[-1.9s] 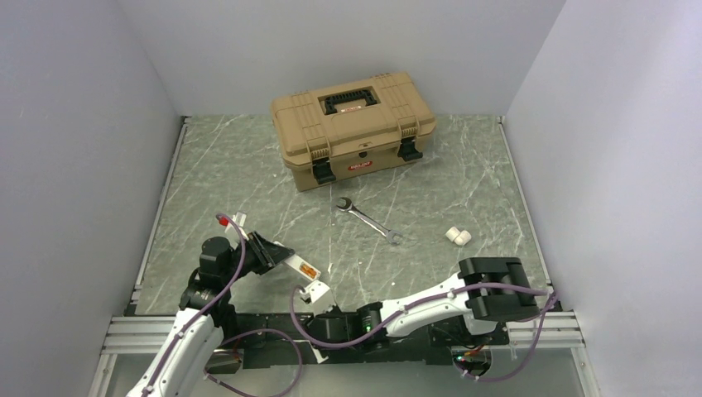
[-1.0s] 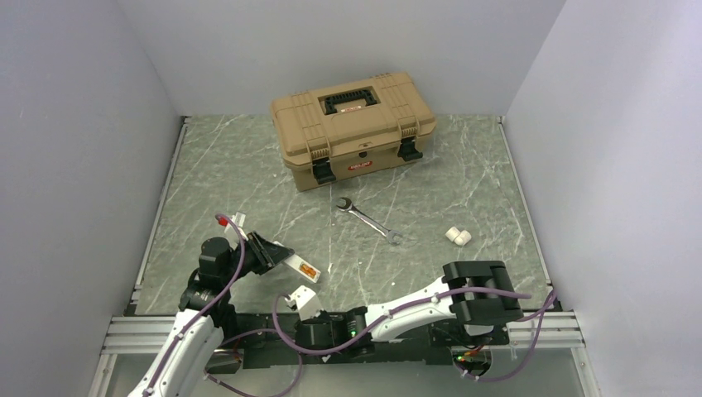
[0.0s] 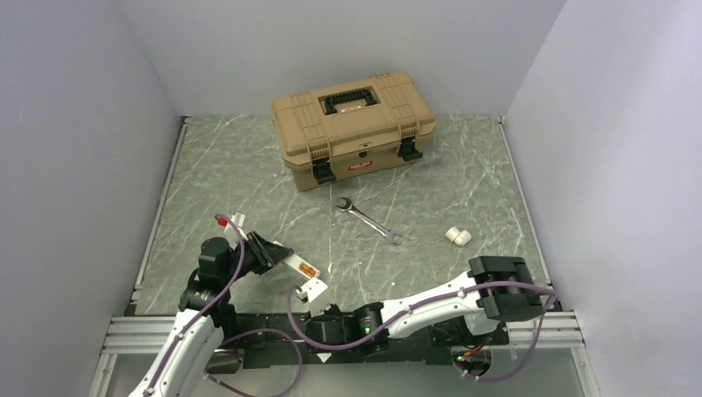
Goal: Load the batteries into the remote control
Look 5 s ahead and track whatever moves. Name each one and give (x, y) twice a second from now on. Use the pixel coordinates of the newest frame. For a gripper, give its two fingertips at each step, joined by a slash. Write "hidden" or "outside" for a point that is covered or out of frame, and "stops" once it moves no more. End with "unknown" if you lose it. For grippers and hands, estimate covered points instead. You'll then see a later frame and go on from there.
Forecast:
robot's right gripper: (317, 333)/(320, 330) (311, 350)/(325, 330) (314, 352)/(327, 332) (316, 351)/(326, 336) (318, 346)/(322, 340) (321, 343)/(325, 337) (332, 329)/(333, 329) (323, 339)/(332, 327) (322, 347)/(330, 335) (319, 350)/(328, 335) (323, 343)/(331, 331)

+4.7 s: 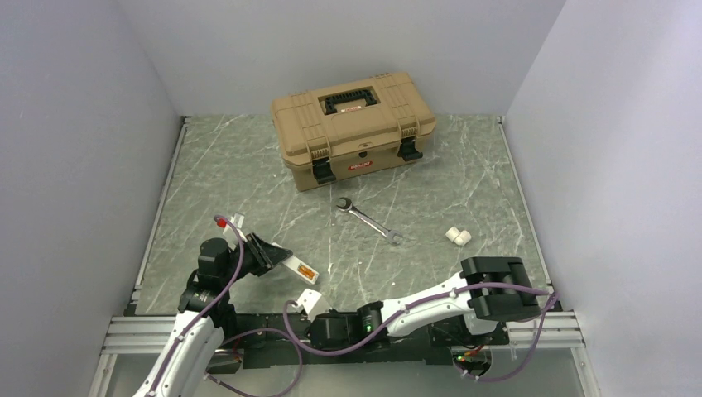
robot's right gripper: (321, 346)/(329, 333) (324, 341)/(328, 335) (327, 336)/(331, 330) (337, 323)/(341, 317) (335, 329)/(343, 320) (327, 339)/(335, 328) (327, 346)/(336, 332) (328, 349)/(336, 335) (328, 348)/(333, 339) (333, 334)/(334, 333) (350, 298)/(350, 298)

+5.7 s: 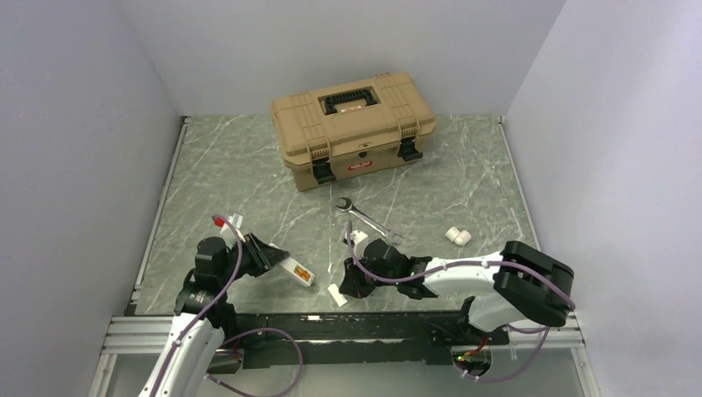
white remote control with orange batteries: (292, 265) (292, 265) (292, 265) (292, 265) (292, 265) (292, 265) (292, 265) (296, 266) (301, 267) (309, 268) (315, 267)
white battery cover: (337, 295) (337, 295) (337, 295) hidden hidden hidden hidden hidden hidden hidden (327, 270)
robot's left gripper: (283, 254)/(287, 253) (283, 254)/(287, 253) (283, 254)/(286, 252) (283, 254)/(286, 253) (283, 254)/(286, 253) (283, 254)/(286, 253) (283, 255)/(287, 253) (287, 252)/(290, 251) (293, 254)/(296, 252) (307, 259)/(310, 258) (309, 254)/(310, 252)
robot's right gripper: (339, 290)/(340, 289) (339, 287)/(347, 282) (330, 299)/(344, 286) (335, 302)/(349, 289) (336, 302)/(346, 294) (337, 302)/(346, 294) (339, 300)/(344, 295) (349, 295)/(354, 291) (347, 285)/(352, 281) (339, 278)/(344, 273) (336, 280)/(341, 274)

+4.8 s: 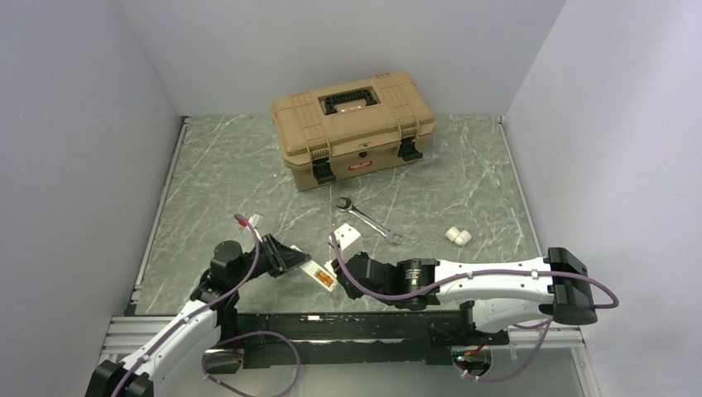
white battery cover: (333, 271) (322, 269) (322, 269) hidden hidden (378, 343) (378, 343) hidden hidden hidden hidden
robot's right gripper: (338, 278)/(344, 273) (333, 281)/(338, 274) (332, 282)/(338, 275) (334, 279)/(340, 272) (344, 284)/(353, 273) (369, 323)/(386, 316) (374, 334)/(396, 336) (356, 343)/(376, 341) (358, 356)/(378, 350) (359, 359)/(379, 354) (351, 354)/(370, 348)

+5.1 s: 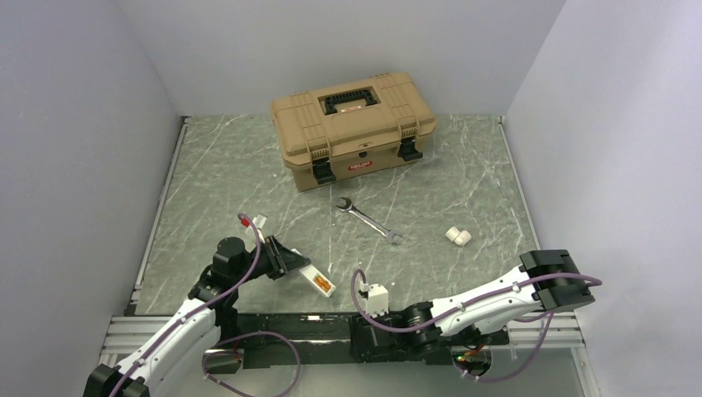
white remote control with orange batteries: (313, 274) (312, 274) (309, 272) (303, 268) (299, 269) stops
robot's left gripper: (306, 261)/(309, 260) (306, 261)/(309, 260) (304, 261)/(306, 260) (293, 256)/(296, 254) stops
robot's right gripper: (350, 351)/(370, 344) (349, 334)/(368, 328) (339, 332)/(357, 325) (330, 316)/(349, 310) (340, 305)/(359, 297) (349, 314)/(360, 293) (359, 322)/(358, 299) (363, 318)/(359, 297) (364, 318)/(359, 299) (361, 318)/(356, 301) (356, 318)/(354, 308)

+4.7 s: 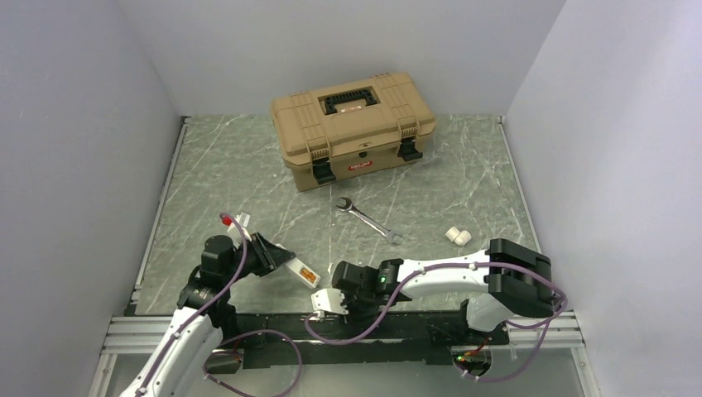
robot's right gripper: (359, 319)/(356, 304) (355, 318)/(354, 310) (354, 316)/(353, 309) (351, 305)/(351, 302) (353, 307)/(352, 292) (356, 312)/(354, 296) (357, 310)/(356, 301) (353, 308)/(352, 299) (346, 292)/(345, 285) (329, 279)/(331, 273) (316, 269)/(324, 251)

